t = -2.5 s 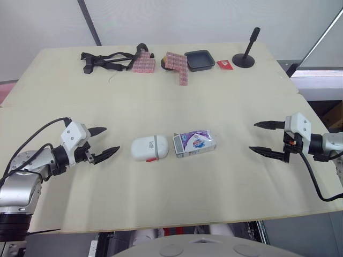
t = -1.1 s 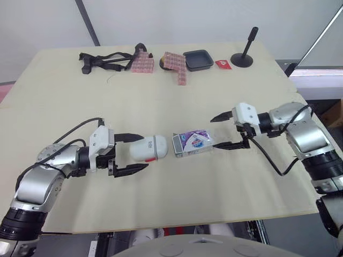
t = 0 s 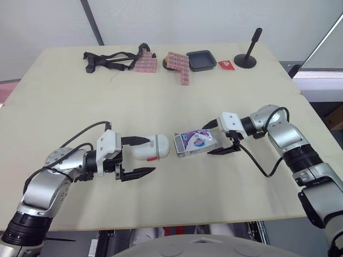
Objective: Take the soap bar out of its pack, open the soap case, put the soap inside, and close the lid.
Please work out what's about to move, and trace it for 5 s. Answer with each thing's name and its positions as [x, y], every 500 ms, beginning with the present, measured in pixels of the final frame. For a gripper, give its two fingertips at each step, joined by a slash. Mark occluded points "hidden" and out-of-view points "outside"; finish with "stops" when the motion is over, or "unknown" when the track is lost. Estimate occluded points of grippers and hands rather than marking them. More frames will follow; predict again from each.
purple and white soap pack: [196, 143] [196, 143] [197, 142] [203, 140] [211, 137] [228, 134] [254, 108] [270, 114] [276, 117] [278, 119] [279, 119]
green soap bar: hidden hidden [193, 146] [194, 146] [195, 145] [198, 146] stops
left gripper: [151, 140]/[156, 168] [151, 140]/[156, 168] [151, 140]/[157, 167] [151, 140]/[157, 167] [152, 140]/[157, 167] [152, 140]/[157, 167] [151, 141]/[156, 168] [151, 139]/[156, 167] [150, 134]/[156, 161] [148, 132]/[153, 158] [147, 134]/[150, 159]
right gripper: [202, 128]/[207, 153] [203, 130]/[207, 151] [205, 131]/[207, 149] [212, 128]/[214, 146] [219, 125]/[222, 142] [238, 121]/[241, 139] [272, 104]/[261, 119] [279, 113]/[268, 123] [284, 117]/[271, 124] [273, 106]/[260, 121] [234, 136]/[236, 165]

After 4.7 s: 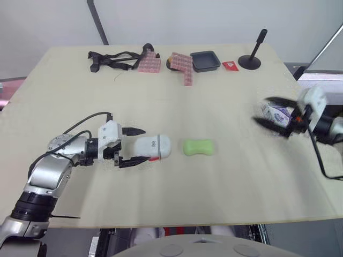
purple and white soap pack: [279, 119] [279, 119] [279, 119] [279, 119] [280, 119] [283, 120] [285, 120] [285, 121] [286, 121] [287, 121] hidden
white soap case body: [147, 147] [147, 147] [148, 147] [151, 145] [156, 140] [168, 135] [175, 133] [175, 135] [174, 138] [173, 141] [173, 142]
white soap case lid: [166, 146] [166, 146] [166, 146] [170, 143] [176, 139] [190, 134] [197, 132] [202, 133] [210, 135] [225, 136] [256, 134]
left gripper: [146, 132]/[151, 157] [148, 134]/[150, 159] [150, 135]/[152, 160] [154, 133]/[155, 159] [159, 128]/[161, 154] [173, 121]/[174, 150] [180, 119]/[181, 148] [179, 121]/[180, 150] [178, 124]/[180, 153] [177, 127]/[179, 155] [176, 129]/[178, 157]
right gripper: [264, 99]/[252, 118] [232, 140]/[235, 170] [231, 142]/[233, 171] [227, 138]/[229, 164] [221, 134]/[223, 157] [206, 131]/[204, 144] [195, 132]/[192, 134] [199, 134]/[196, 132] [208, 135]/[205, 133] [224, 135]/[220, 135] [256, 128]/[251, 138]

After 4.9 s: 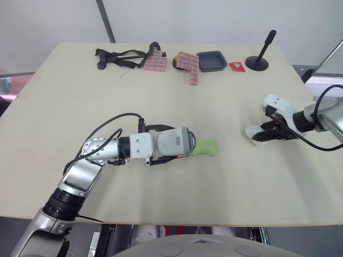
purple and white soap pack: hidden [284, 121] [284, 121] [284, 121] [280, 119] [281, 120] [281, 120] [280, 120] [280, 119] stops
white soap case body: [173, 142] [173, 143] [171, 143] [164, 141] [159, 140] [156, 144] [146, 145] [140, 145] [138, 144] stops
white soap case lid: [256, 134] [253, 131] [254, 132] [253, 132] [249, 131] [250, 132] [250, 132] [250, 132] [249, 131] hidden hidden
grey slotted soap tray: [179, 142] [179, 143] [177, 143] [169, 142] [165, 142] [169, 148] stops
left gripper: [176, 128]/[178, 156] [175, 129]/[178, 157] [174, 130]/[177, 158] [165, 128]/[166, 155] [160, 129]/[159, 152] [155, 133]/[154, 155] [146, 133]/[144, 156] [142, 131]/[140, 154] [145, 123]/[145, 148] [130, 130]/[136, 156] [113, 137]/[122, 162]
right gripper: [256, 129]/[251, 138] [254, 124]/[251, 137] [245, 110]/[241, 130] [230, 136]/[232, 162] [232, 146]/[233, 173] [231, 145]/[231, 170] [229, 143]/[229, 168] [228, 140]/[228, 166] [228, 137]/[228, 162] [216, 132]/[218, 158] [200, 128]/[201, 153]

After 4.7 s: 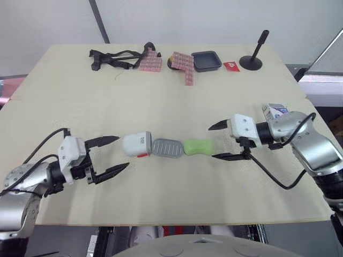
green soap bar: [199, 147] [197, 147] [196, 147] [196, 148] [186, 139] [173, 139] [165, 146] [165, 146] [166, 144] [168, 145] [169, 145]
left gripper: [120, 138]/[130, 163] [108, 137]/[117, 162] [113, 137]/[121, 162] [116, 137]/[123, 163] [116, 137]/[124, 163] [117, 136]/[124, 162] [117, 136]/[124, 162] [117, 136]/[124, 162] [118, 136]/[125, 161] [121, 134]/[126, 159] [128, 131]/[131, 157]
right gripper: [208, 129]/[211, 156] [194, 127]/[194, 152] [194, 132]/[193, 157] [193, 137]/[192, 157] [184, 130]/[182, 147] [170, 130]/[169, 147] [163, 137]/[161, 153] [161, 136]/[161, 155] [165, 130]/[163, 153] [178, 126]/[175, 150] [199, 133]/[197, 160]

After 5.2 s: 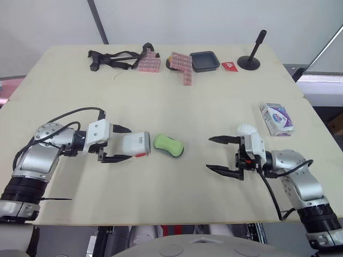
green soap bar: [169, 145] [169, 145] [170, 145] [170, 145] [170, 145] [170, 145] [170, 145] [169, 145] [169, 146] [173, 145] [177, 145]
white soap case body: [136, 144] [136, 143] [138, 141] [138, 141] [138, 141] [137, 143] [137, 143] [137, 143] [138, 143] [145, 144] [152, 144]
grey slotted soap tray: [168, 148] [169, 148] [169, 148] [169, 148] [169, 148] [169, 148] [169, 148] [169, 148] [169, 148] [173, 148] [177, 147]
left gripper: [132, 131]/[133, 156] [135, 131]/[135, 155] [138, 130]/[138, 154] [139, 130]/[141, 154] [139, 130]/[140, 153] [138, 131]/[137, 155] [138, 131]/[138, 155] [139, 131]/[138, 155] [139, 132]/[138, 156] [147, 132]/[146, 156] [154, 133]/[153, 157]
right gripper: [208, 139]/[206, 165] [214, 145]/[210, 170] [215, 143]/[210, 168] [215, 142]/[211, 167] [215, 142]/[211, 167] [191, 122]/[185, 146] [184, 126]/[178, 149] [177, 131]/[170, 151] [170, 136]/[163, 154] [175, 136]/[169, 154] [179, 136]/[176, 155]

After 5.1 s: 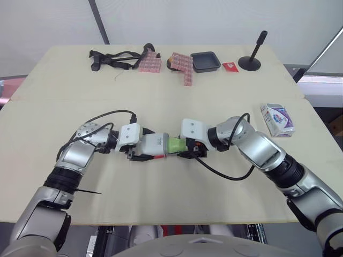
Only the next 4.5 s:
purple and white soap pack: [278, 120] [278, 120] [279, 120] [279, 120] [279, 120] [279, 120] [280, 121] [283, 122] [286, 123] [286, 123]
green soap bar: [178, 145] [176, 146] [179, 148] [179, 148] [172, 147] [167, 146] [171, 143] [176, 139] [182, 135] [182, 135]
white soap case body: [154, 145] [161, 147] [162, 149] [162, 149] [162, 148] [162, 147] [165, 144] [171, 140] [177, 135] [177, 135]
grey slotted soap tray: [178, 147] [177, 148] [179, 150] [179, 150] [172, 149] [167, 147] [171, 145] [177, 140] [183, 136] [183, 136]
left gripper: [156, 133]/[154, 157] [163, 135]/[162, 160] [165, 137]/[163, 162] [165, 137]/[163, 162] [164, 136]/[163, 160] [164, 135]/[163, 159] [168, 132]/[167, 157] [174, 127]/[175, 153] [180, 123]/[182, 149] [179, 122]/[183, 149]
right gripper: [180, 136]/[177, 155] [178, 137]/[176, 156] [181, 134]/[178, 157] [195, 128]/[193, 146] [196, 142]/[196, 147] [187, 145]/[187, 147] [186, 144]/[185, 145] [191, 144]/[190, 144] [197, 144]/[196, 143] [192, 141]/[191, 140]

